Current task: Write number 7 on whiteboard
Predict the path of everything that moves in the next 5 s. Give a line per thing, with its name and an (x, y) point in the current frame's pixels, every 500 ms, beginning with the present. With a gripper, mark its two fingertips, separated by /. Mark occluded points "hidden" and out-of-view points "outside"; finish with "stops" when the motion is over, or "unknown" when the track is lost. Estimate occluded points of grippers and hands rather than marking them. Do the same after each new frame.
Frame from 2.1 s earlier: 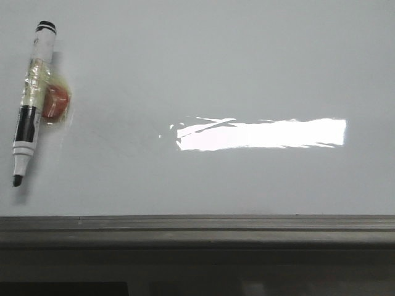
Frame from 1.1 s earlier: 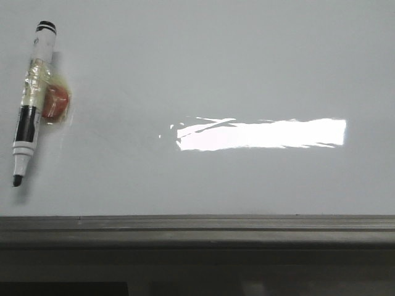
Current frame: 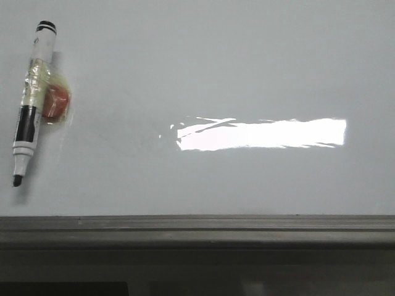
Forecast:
black marker with taped red magnet: (37, 102) (37, 102) (37, 102) (37, 102) (37, 102) (38, 102) (45, 100) (57, 87) (68, 74) (79, 77) (77, 77)
left gripper: outside outside outside outside outside outside (68, 114)/(59, 105) (67, 116)/(57, 98) (65, 118)/(54, 91) (77, 124)/(64, 89) (76, 126)/(63, 91)
right gripper: outside outside outside outside outside outside outside outside (310, 7)/(336, 12) (57, 25)/(149, 22) (64, 48)/(98, 44)

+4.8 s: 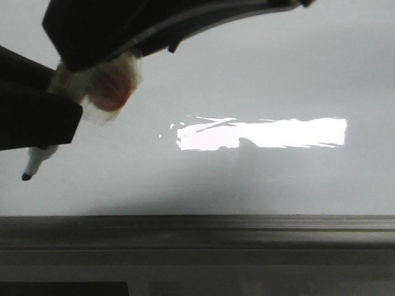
black marker with taped red magnet: (78, 77) (75, 78) (75, 83) (133, 0) (192, 0) (173, 53) (111, 59) (89, 50) (69, 52) (42, 67) (23, 88)
left gripper: (77, 125)/(64, 90) (76, 128)/(62, 91) (11, 64)/(1, 15) outside outside outside (79, 85)/(52, 42) (88, 102)/(69, 74) (76, 100)/(61, 83) (52, 105)/(41, 95) (33, 120)/(23, 111)
right gripper: (59, 49)/(96, 44) (73, 46)/(102, 44) (73, 52)/(102, 49) outside outside (169, 31)/(188, 34) (113, 20)/(139, 24) (92, 11)/(122, 15) (85, 8)/(150, 16) (85, 13)/(173, 22) (91, 23)/(175, 28)

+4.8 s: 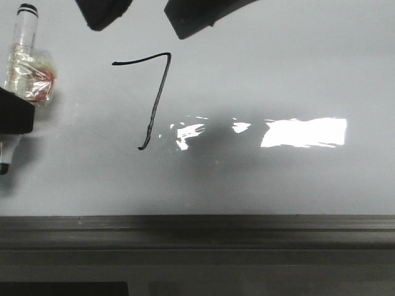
black marker with taped red magnet: (22, 85) (24, 93) (26, 101) (27, 108) stops

